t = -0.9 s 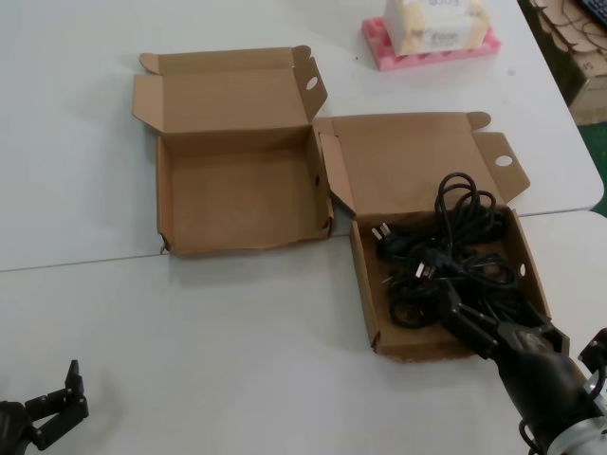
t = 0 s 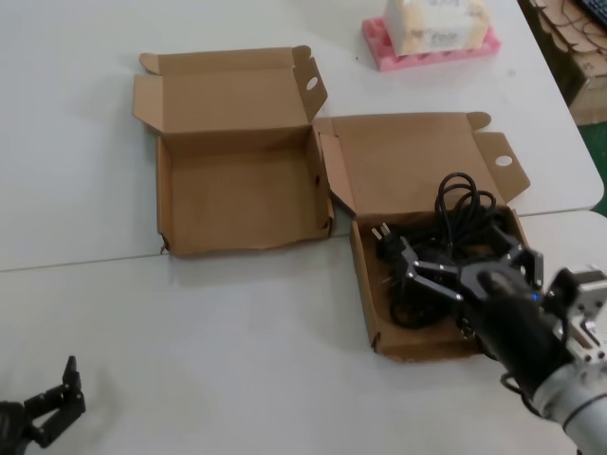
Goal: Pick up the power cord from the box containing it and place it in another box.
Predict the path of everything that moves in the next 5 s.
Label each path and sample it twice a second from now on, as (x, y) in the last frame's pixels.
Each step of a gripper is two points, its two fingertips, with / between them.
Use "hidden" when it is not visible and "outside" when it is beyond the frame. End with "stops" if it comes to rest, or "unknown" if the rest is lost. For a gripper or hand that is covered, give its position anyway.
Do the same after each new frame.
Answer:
black bundled power cord: (461, 271) (461, 271) (461, 275) (461, 274) (461, 272) (465, 266) (459, 233) (340, 164) (293, 152) (271, 156) (276, 171)
robot's left gripper: outside/(102, 342) (17, 336)/(91, 335) (35, 331)/(77, 330) (50, 329)/(64, 328) stops
robot's right gripper: (407, 244)/(496, 230) (401, 273)/(484, 237) (409, 282)/(483, 250) (415, 279)/(469, 256) (426, 265)/(453, 253) (438, 256)/(454, 249) (433, 223)/(448, 216) (313, 131)/(329, 125) (213, 148)/(225, 138) (228, 151)/(242, 137) (223, 158)/(249, 134)

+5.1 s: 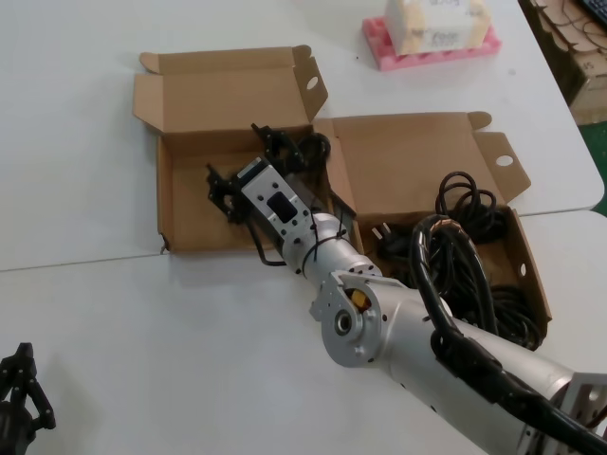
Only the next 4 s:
robot's left gripper: (52, 328)/(62, 328) (52, 328)/(62, 328) (51, 329)/(63, 328) (40, 330)/(72, 329) (18, 336)/(90, 334) (3, 342)/(100, 340) outside/(105, 343) stops
robot's right gripper: (219, 161)/(248, 134) (187, 116)/(251, 72) (174, 34)/outside (202, 112)/(298, 93) (248, 171)/(336, 168) (309, 217)/(391, 225) (381, 257)/(459, 271) (443, 287)/(522, 303) (444, 288)/(523, 304)

